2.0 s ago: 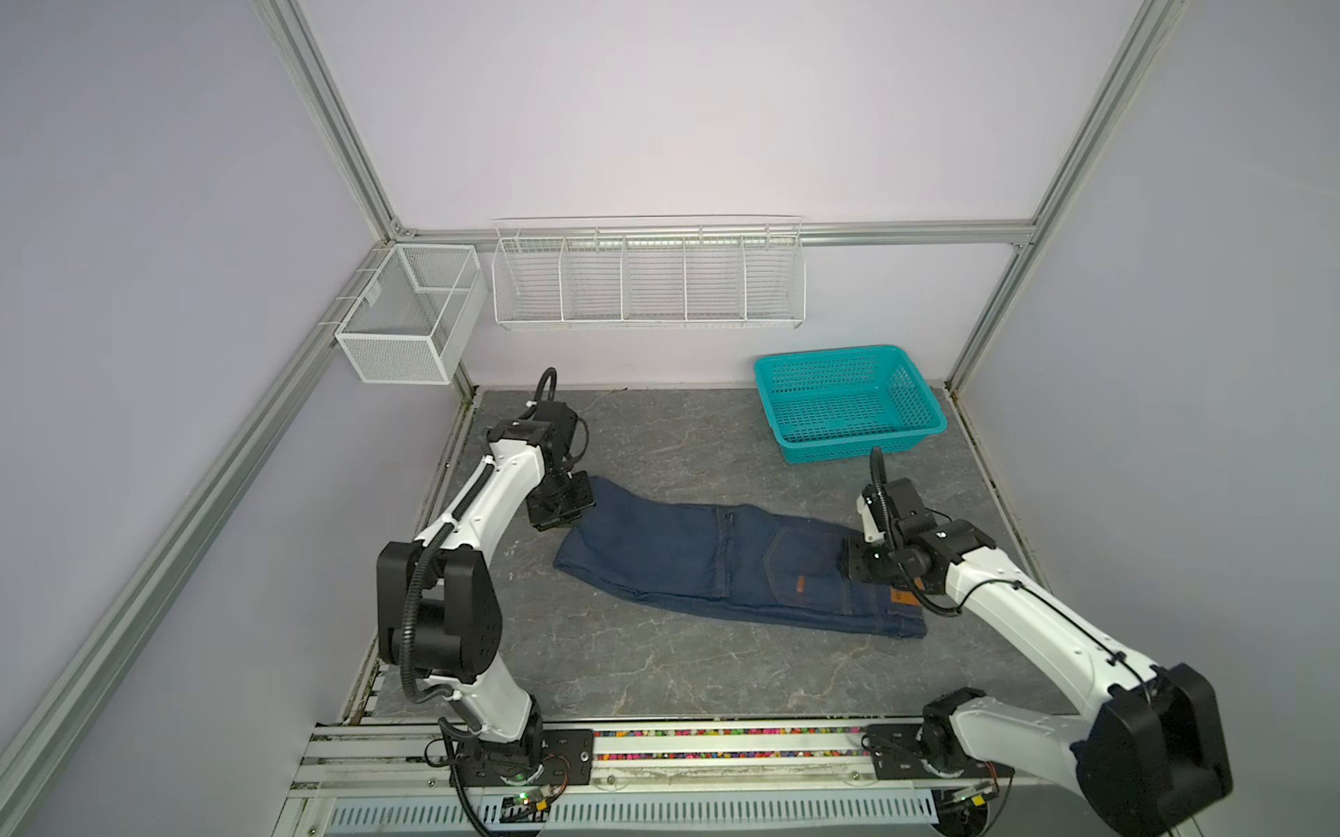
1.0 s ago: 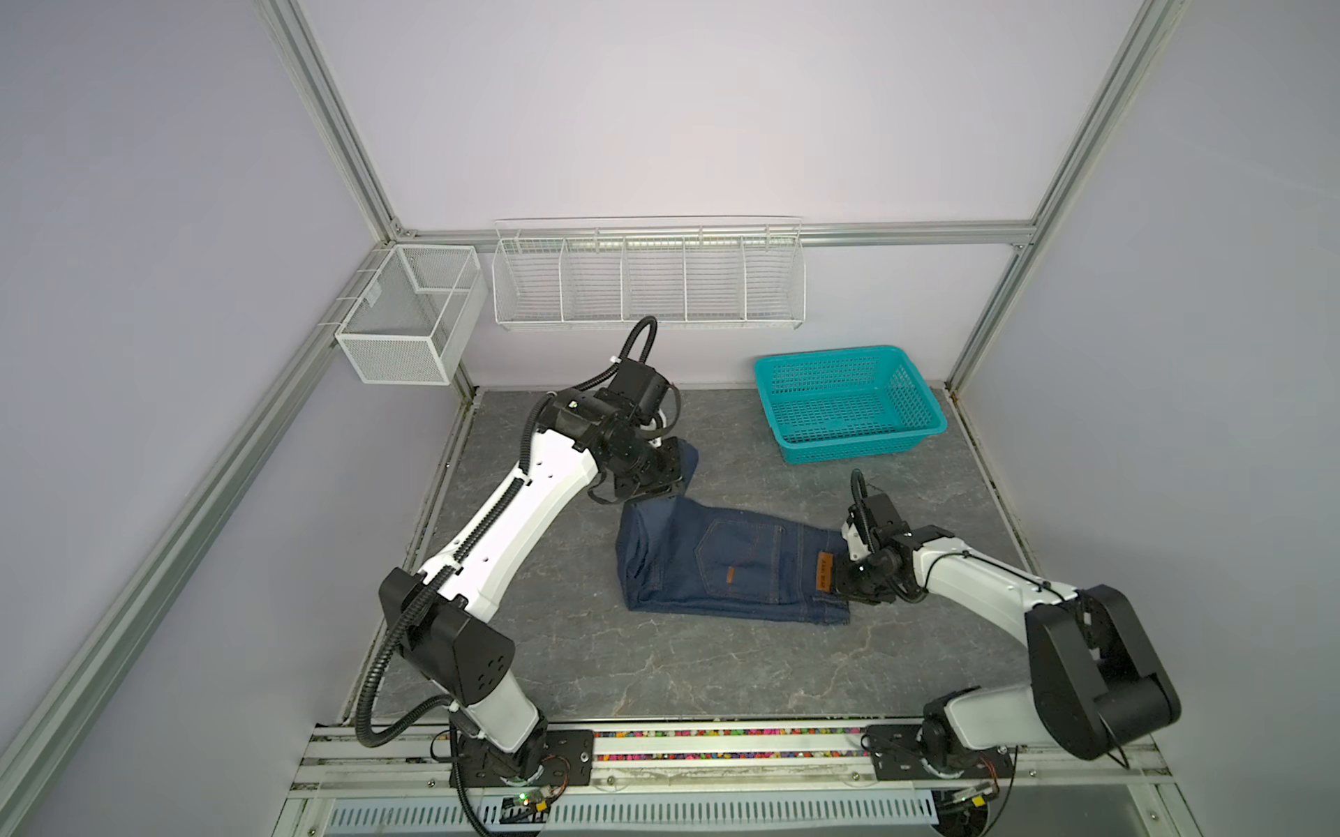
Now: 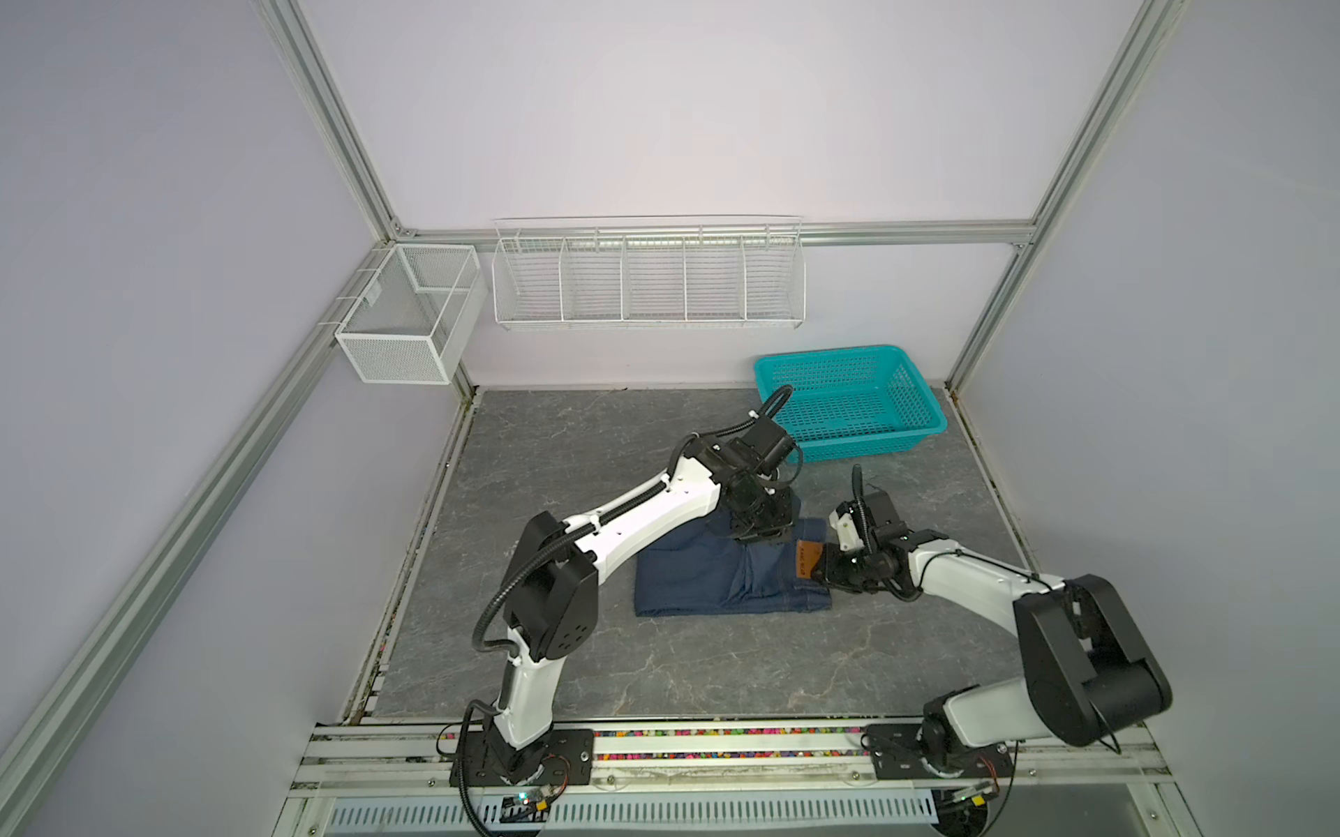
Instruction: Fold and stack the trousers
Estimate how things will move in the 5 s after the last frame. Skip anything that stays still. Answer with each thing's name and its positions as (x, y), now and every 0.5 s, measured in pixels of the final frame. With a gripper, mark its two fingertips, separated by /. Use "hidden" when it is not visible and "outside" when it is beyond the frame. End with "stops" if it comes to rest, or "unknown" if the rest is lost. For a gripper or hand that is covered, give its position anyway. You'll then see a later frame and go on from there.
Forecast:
robot's left gripper: (789, 540)/(789, 540) (808, 551)/(808, 551) (803, 558)/(820, 555) (751, 523)/(768, 519) (704, 533)/(720, 531) (691, 526)/(707, 524) (690, 523)/(707, 521) (676, 561)/(693, 558) (675, 561)/(692, 558) (679, 541)/(696, 538) (668, 531)/(684, 527)
robot's right gripper: (811, 576)/(822, 579) (807, 575)/(818, 578) (836, 563)/(852, 569) (796, 536)/(809, 540) (789, 583)/(803, 584) (812, 593)/(829, 592) (797, 542)/(820, 545) (793, 527)/(798, 527) (794, 527)/(805, 526) (797, 542)/(811, 541) (804, 603)/(814, 603)

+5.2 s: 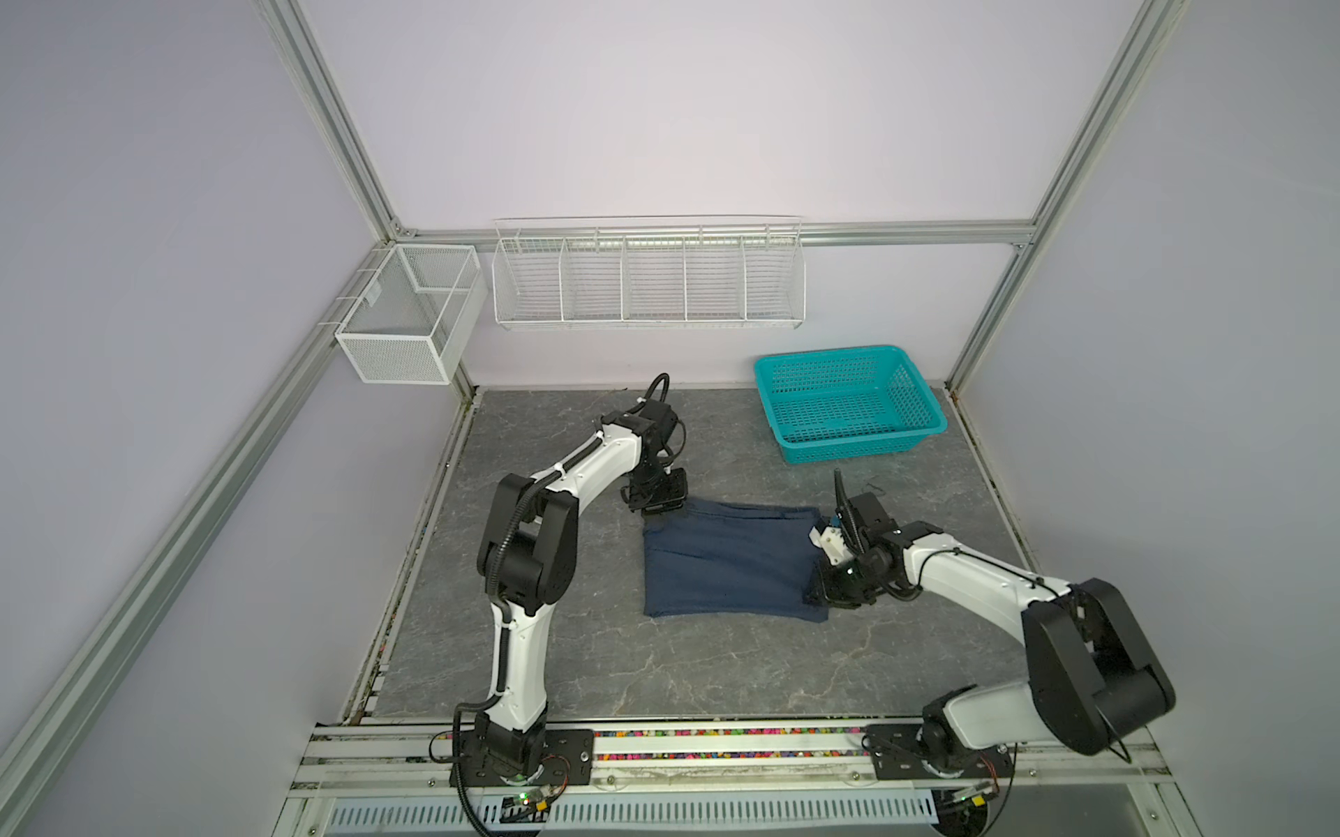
blue denim trousers: (733, 559) (733, 556) (732, 552) (731, 550) (731, 550) (698, 534) (651, 508) (601, 467) (575, 452) (573, 449) (562, 440)
robot's left gripper: (670, 520)/(686, 516) (669, 513)/(685, 510) (658, 504)/(674, 501) (646, 495)/(665, 494) (705, 527)/(735, 528) (685, 544)/(713, 544) (617, 506)/(645, 505) (558, 462)/(584, 462) (543, 455)/(570, 454) (598, 470)/(626, 466) (602, 489)/(628, 486)
robot's right gripper: (804, 600)/(816, 601) (797, 526)/(813, 528) (795, 520)/(809, 521) (788, 503)/(814, 503) (804, 505)/(845, 505) (822, 513)/(865, 514) (821, 517)/(864, 519) (820, 516)/(862, 519) (819, 503)/(861, 507) stops

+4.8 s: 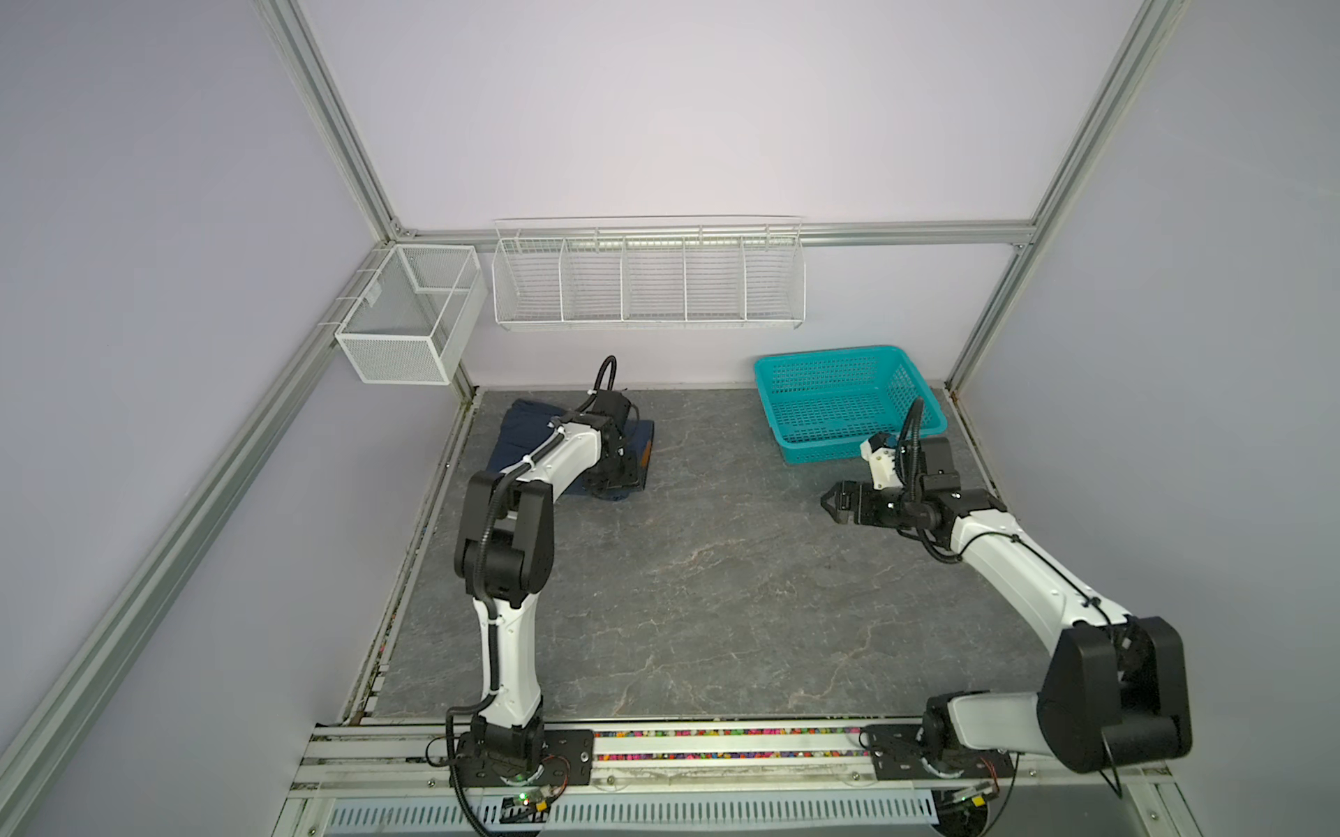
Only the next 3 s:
blue denim trousers: (572, 448) (546, 429) stops
robot's left gripper: (608, 489)/(635, 486) (583, 471)/(609, 467) (579, 454)/(605, 450) (553, 446)/(603, 441) (524, 523)/(574, 518) (511, 490)/(561, 483) (510, 496)/(560, 488)
robot's right gripper: (822, 501)/(864, 505) (824, 500)/(865, 505) (823, 500)/(864, 505) (847, 469)/(885, 476) (875, 491)/(919, 495) (866, 505)/(909, 505) (867, 501)/(910, 500)

